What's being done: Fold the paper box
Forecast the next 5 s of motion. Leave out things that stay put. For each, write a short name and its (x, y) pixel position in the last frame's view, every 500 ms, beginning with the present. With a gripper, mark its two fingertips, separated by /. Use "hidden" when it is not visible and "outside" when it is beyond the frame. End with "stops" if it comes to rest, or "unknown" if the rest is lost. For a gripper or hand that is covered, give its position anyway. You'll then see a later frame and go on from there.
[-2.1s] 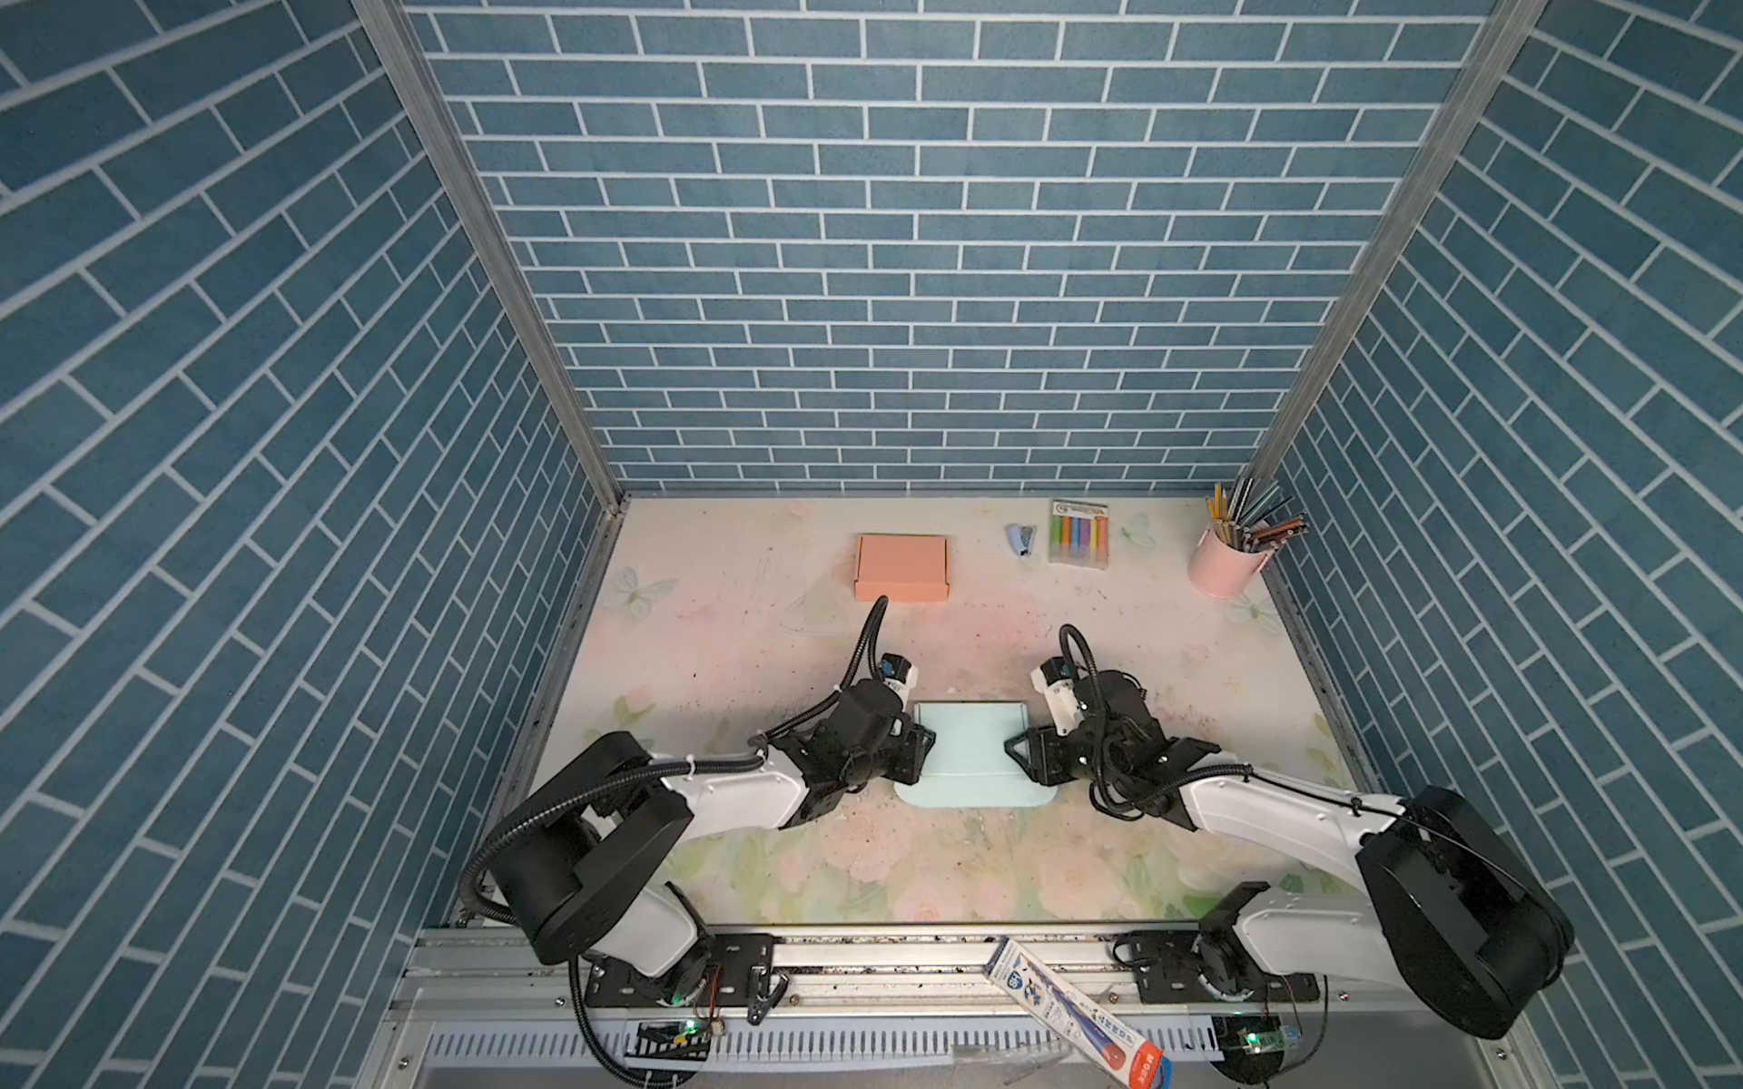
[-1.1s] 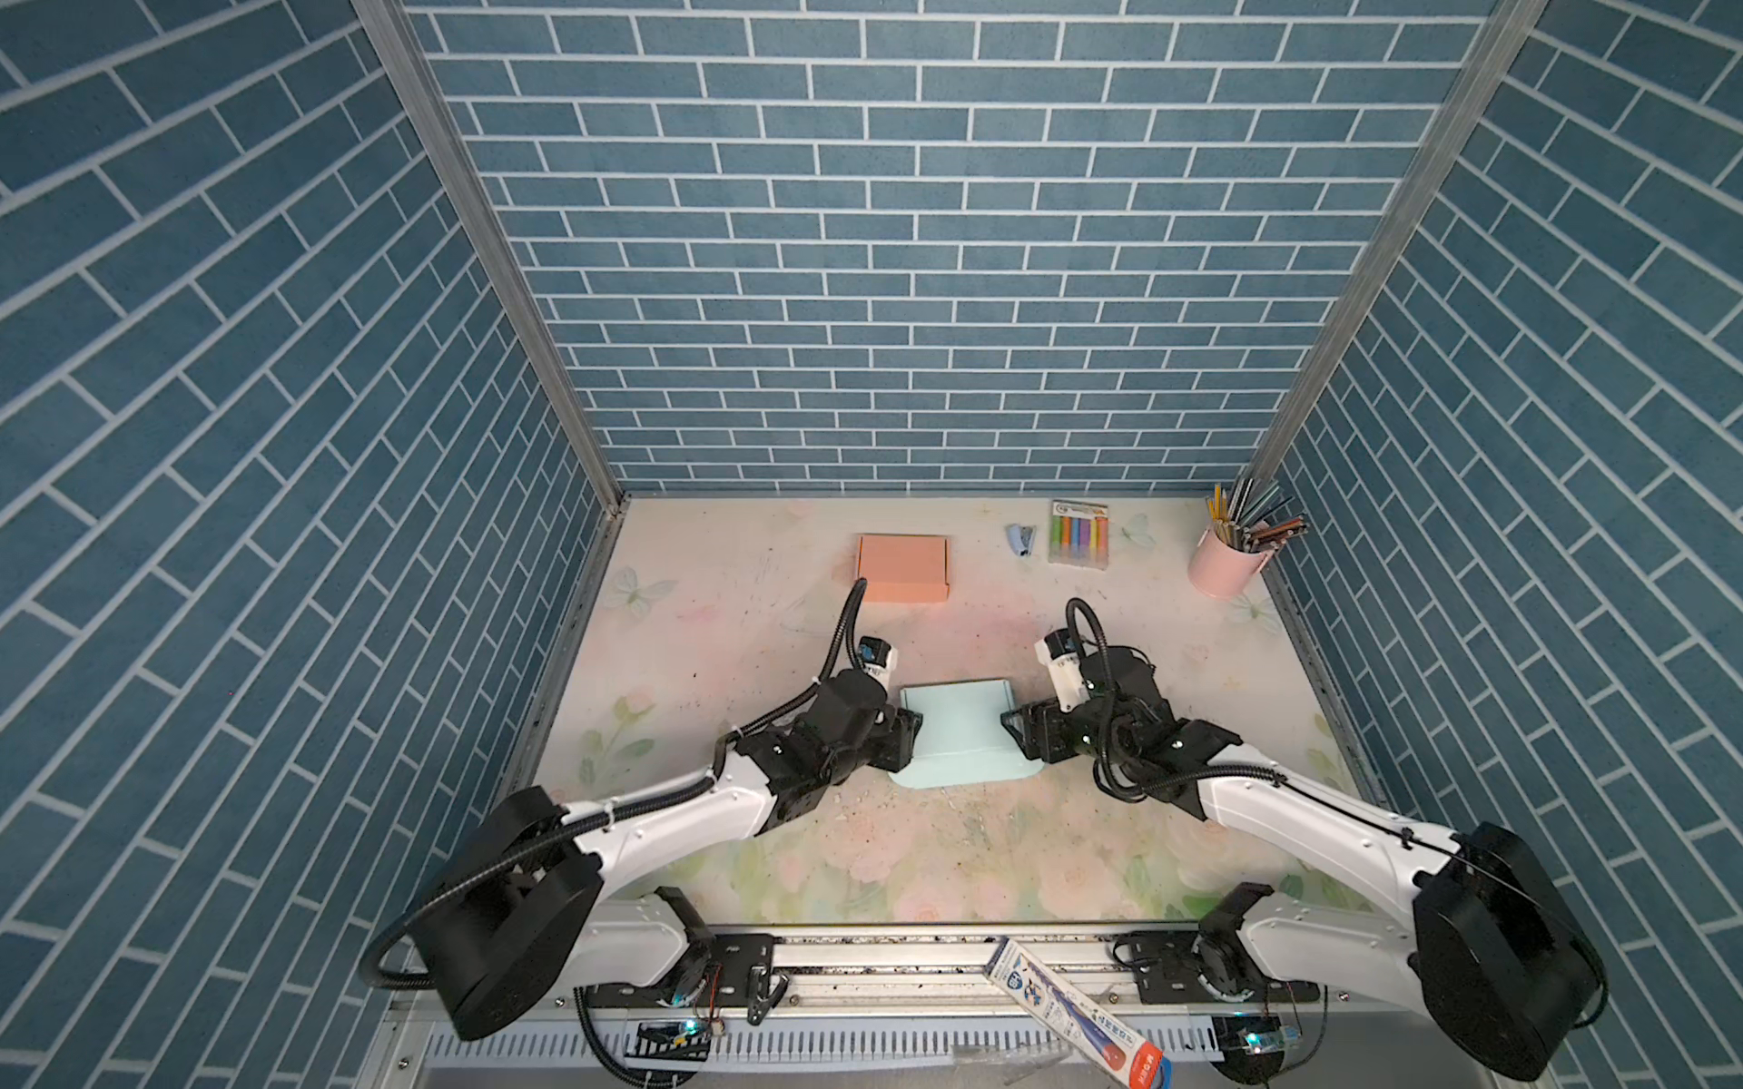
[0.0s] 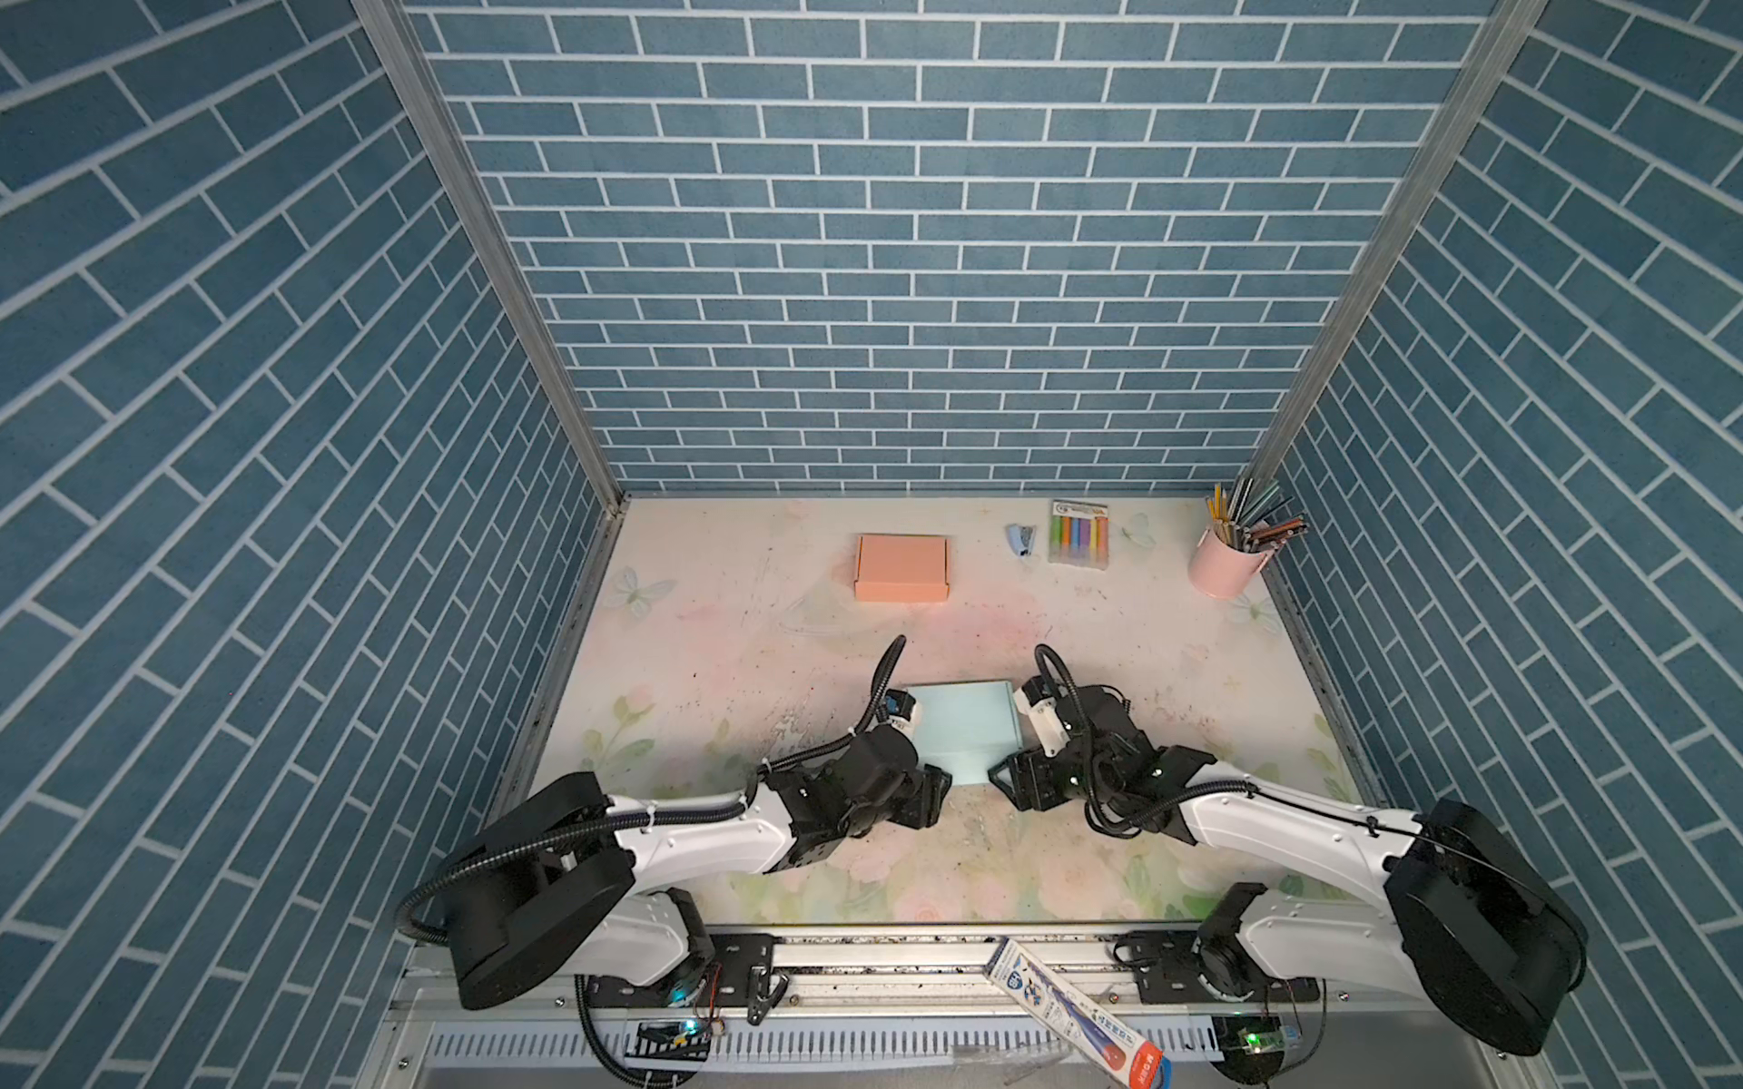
robot's left gripper: (911, 771)/(949, 781) (914, 775)/(952, 785) (914, 777)/(943, 784) (913, 775)/(937, 781) (913, 774)/(936, 780) (914, 773)/(937, 779) (920, 762)/(943, 768) (914, 766)/(937, 773) (927, 783)/(949, 791) (960, 768)/(972, 772) (966, 762)/(977, 766)
robot's right gripper: (991, 776)/(1027, 763) (987, 781)/(1023, 768) (989, 780)/(1024, 768) (991, 781)/(1027, 769) (1003, 762)/(1043, 748) (988, 695)/(1028, 681) (974, 698)/(1010, 681) stops

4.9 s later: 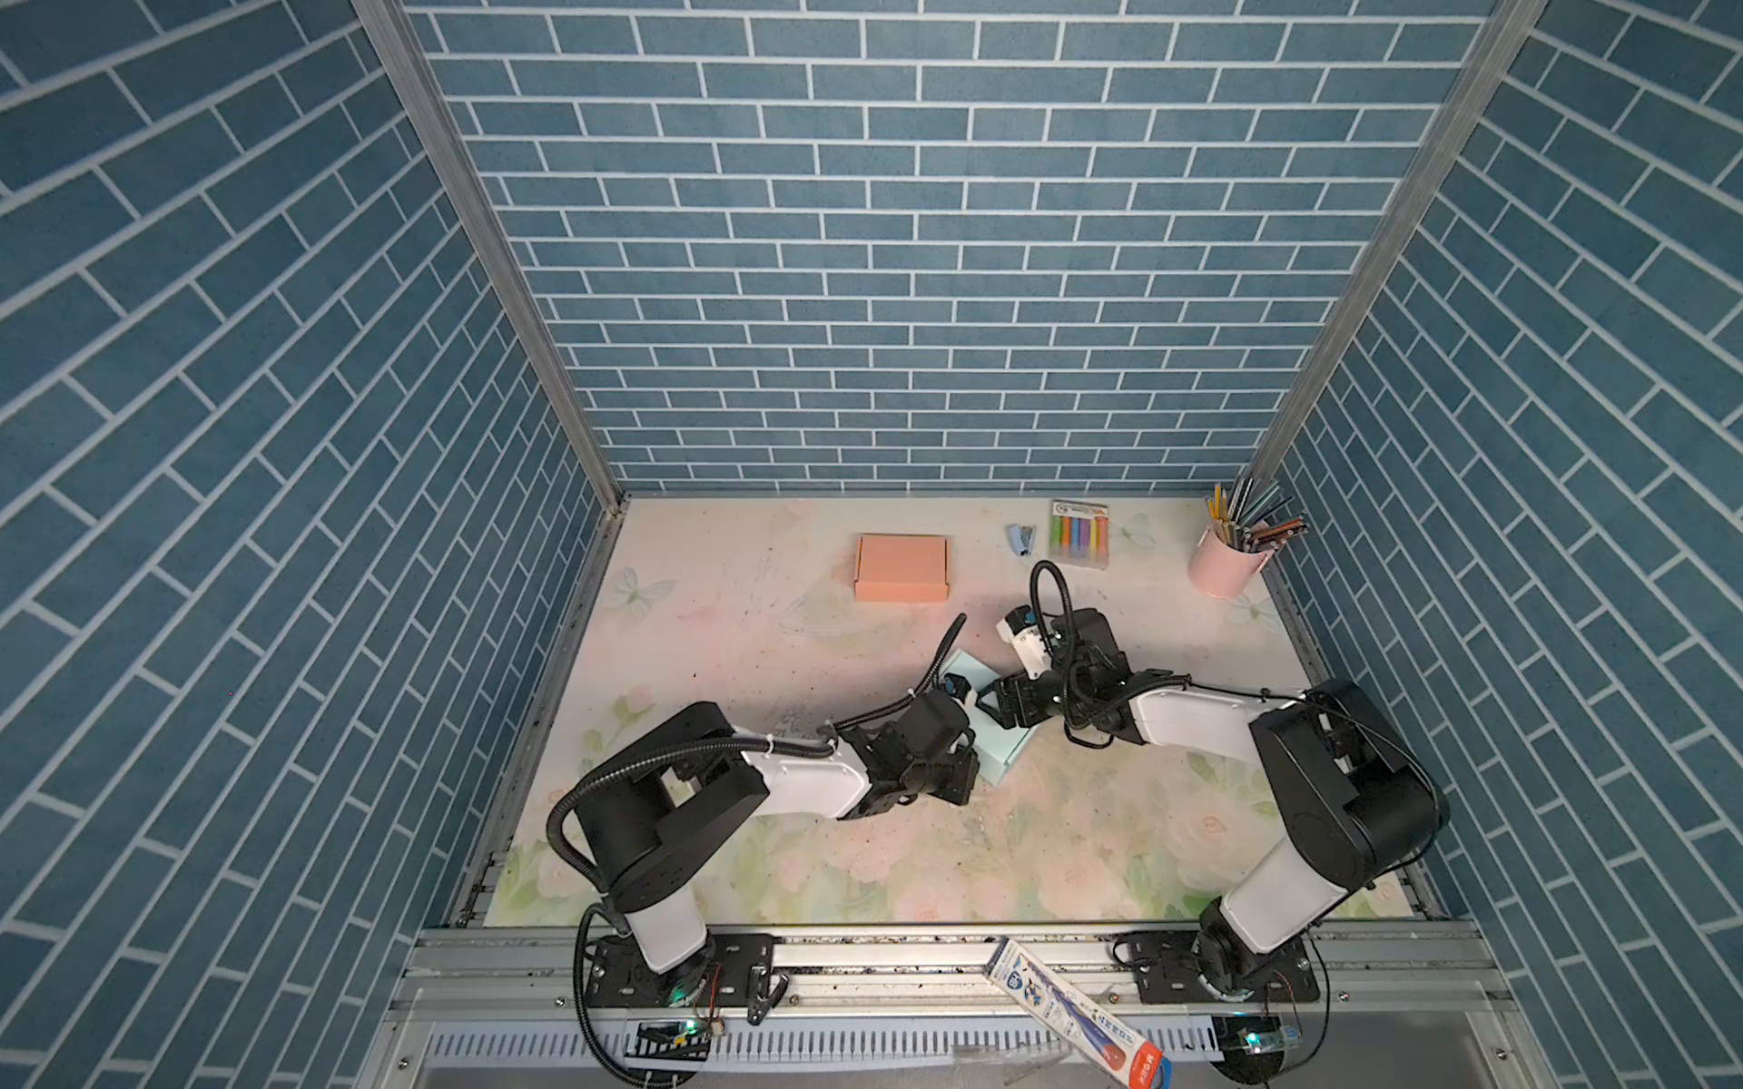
robot's left gripper: (966, 762)/(976, 766) (968, 758)/(983, 763) (967, 759)/(984, 766) (933, 769)/(942, 772) (897, 733)/(897, 733) (908, 708)/(908, 708) (905, 707)/(905, 707) (892, 726)/(892, 726) (881, 659)/(911, 662) (900, 666)/(935, 671) (908, 681)/(940, 686)
robot's right gripper: (974, 702)/(1006, 689) (973, 705)/(1003, 693) (976, 708)/(1006, 695) (971, 710)/(1001, 702) (961, 695)/(991, 688) (956, 694)/(981, 688) (947, 691)/(971, 685) (949, 687)/(981, 677) (976, 721)/(1012, 706) (978, 795)/(1014, 785) (973, 769)/(1008, 765)

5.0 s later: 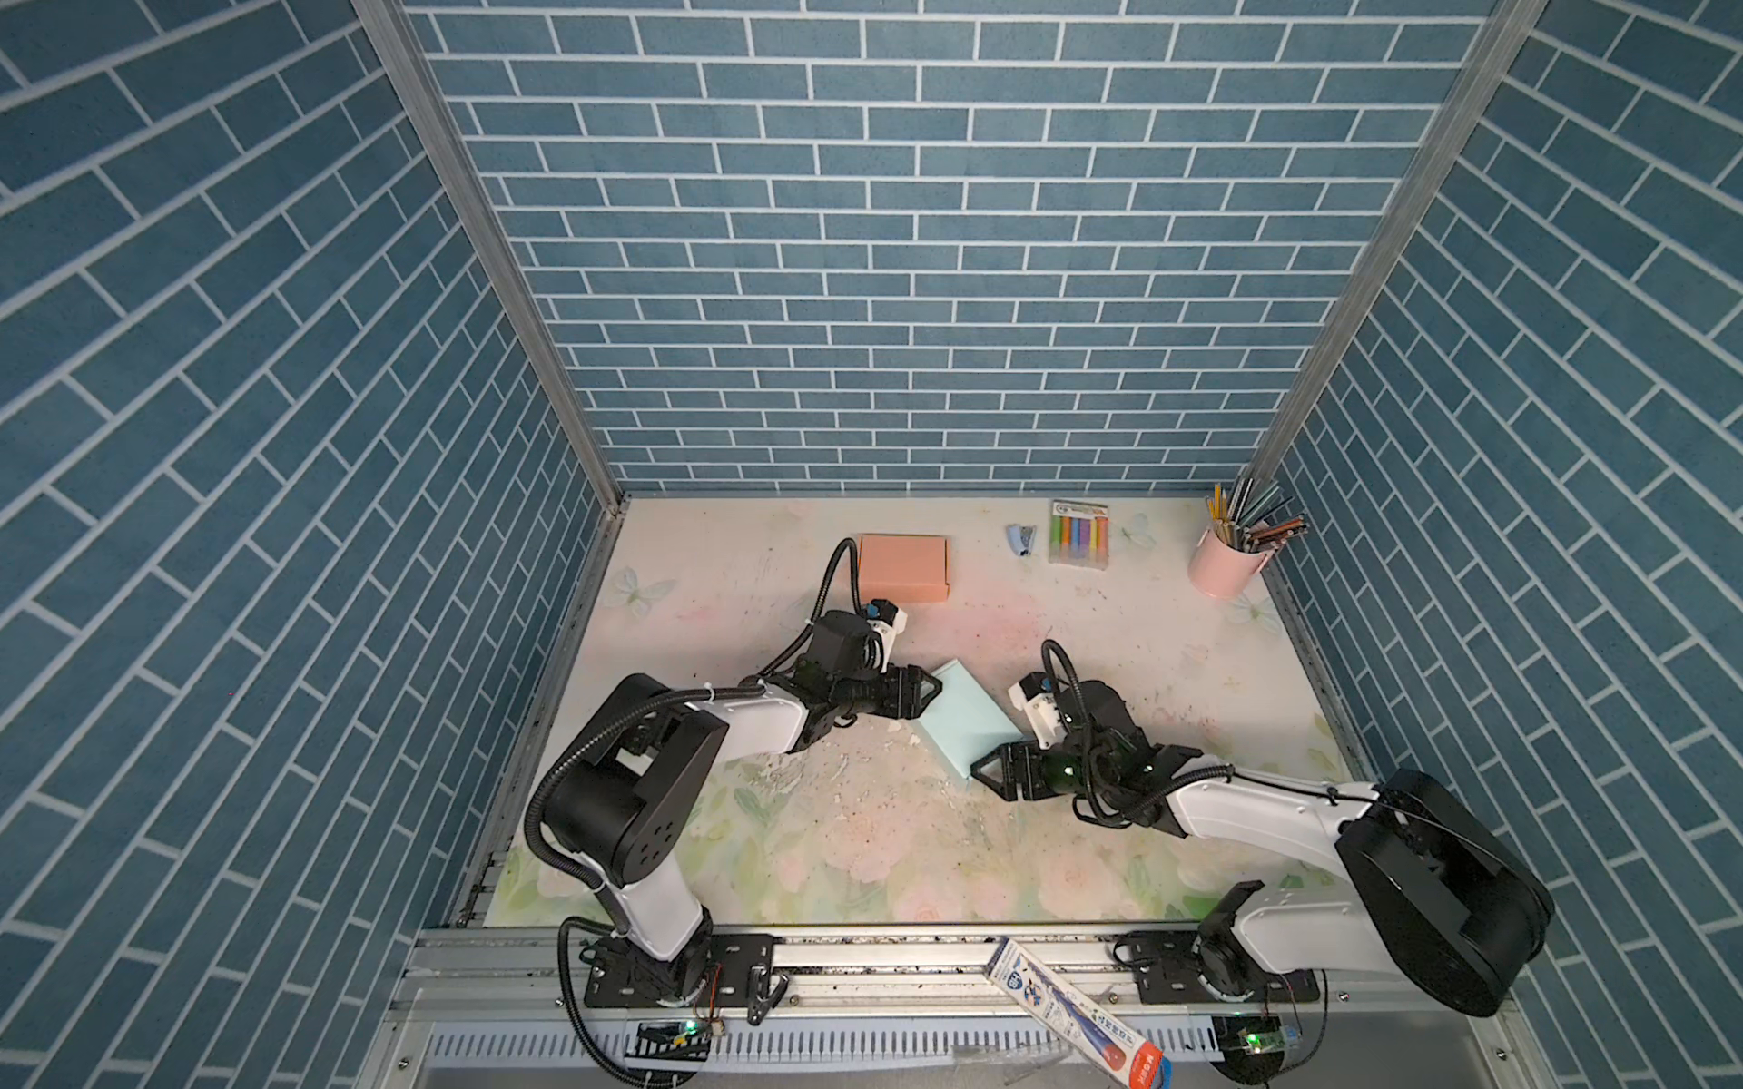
light blue paper box: (964, 721) (955, 719) (946, 717) (940, 713) (920, 682) (910, 665) (905, 657) stops
robot's left gripper: (908, 681)/(940, 686) (902, 712)/(924, 715) (895, 723)/(915, 726) (890, 732)/(910, 735) (878, 704)/(896, 705) (854, 659)/(871, 659) (852, 651)/(869, 651) (849, 652)/(876, 651) (807, 642)/(855, 642) (740, 678)/(796, 670) (678, 681)/(742, 667)
robot's right gripper: (973, 769)/(1008, 765) (974, 740)/(1009, 737) (964, 720)/(999, 715) (954, 709)/(988, 704) (939, 681)/(972, 677) (920, 659)/(951, 654) (917, 658)/(949, 654) (912, 659)/(956, 651) (951, 658)/(1001, 646) (1066, 652)/(1129, 647) (1155, 650)/(1230, 664)

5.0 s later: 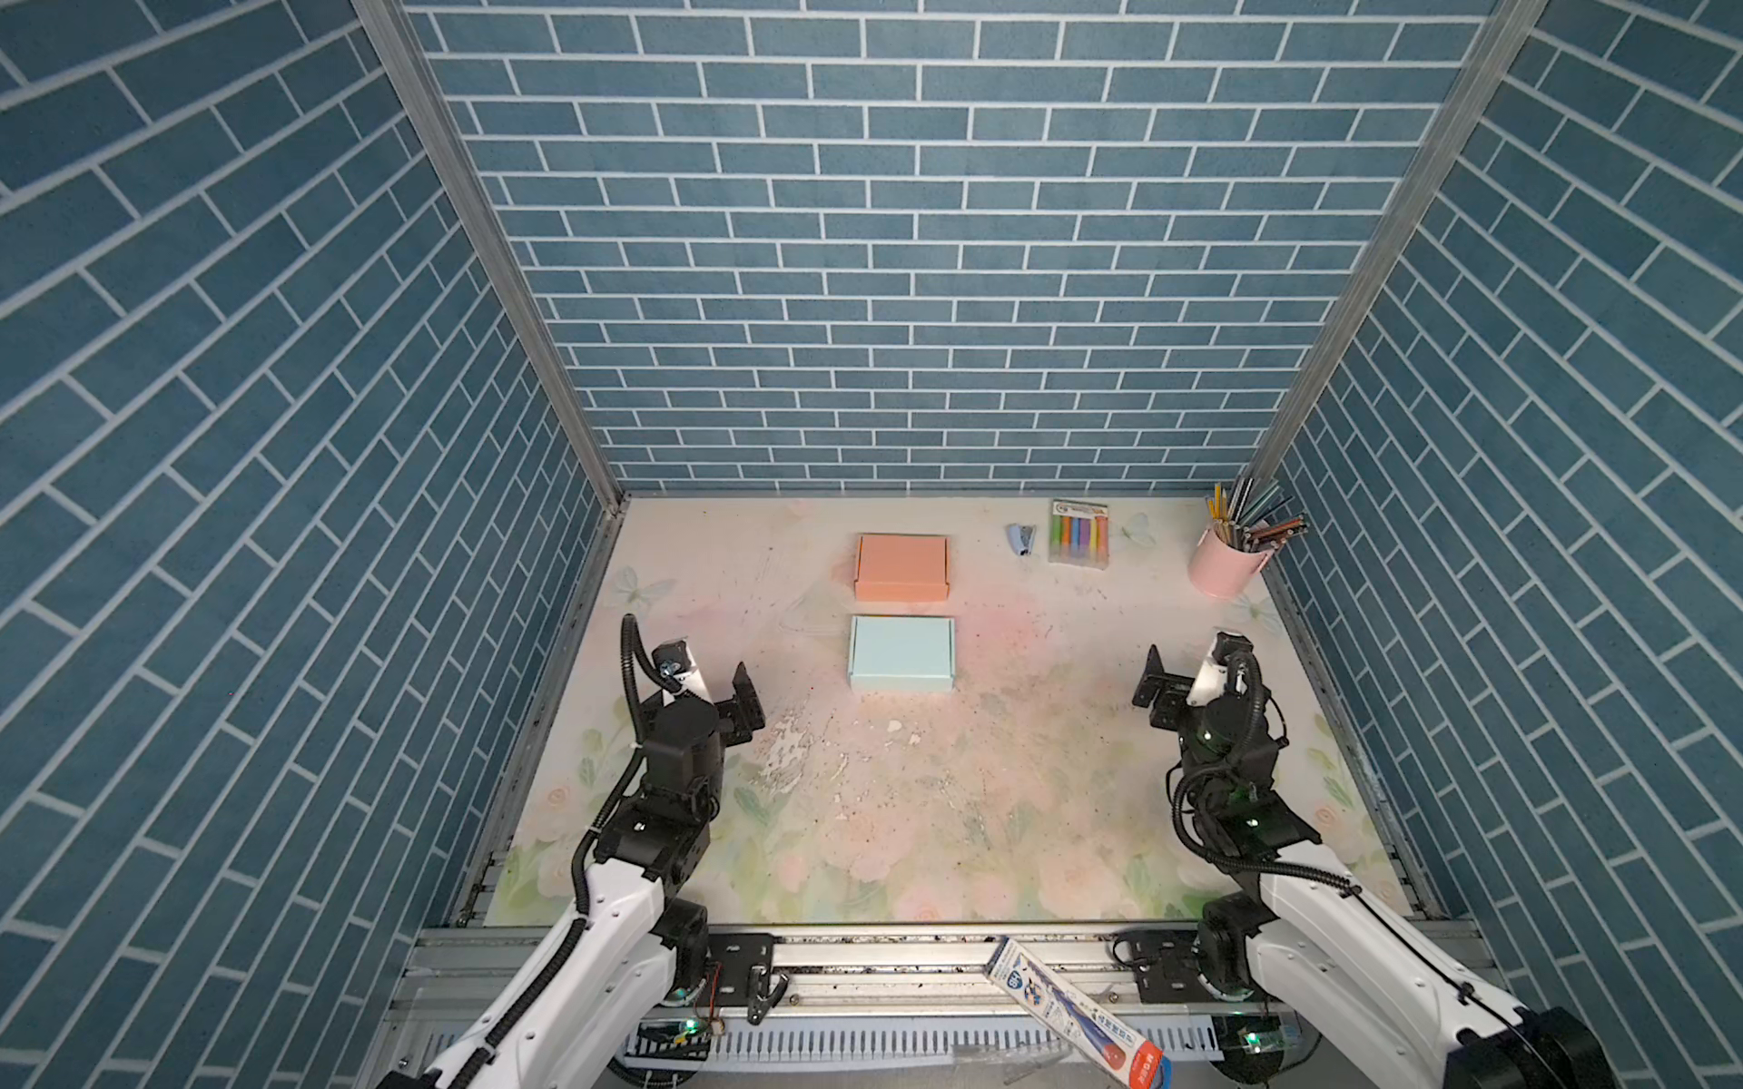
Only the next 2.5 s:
robot's left gripper: (678, 681)/(742, 667) (667, 687)/(731, 675) (668, 675)/(730, 665) (671, 648)/(733, 640) stops
robot's right gripper: (1155, 650)/(1230, 664) (1192, 646)/(1264, 668) (1184, 645)/(1255, 666) stops

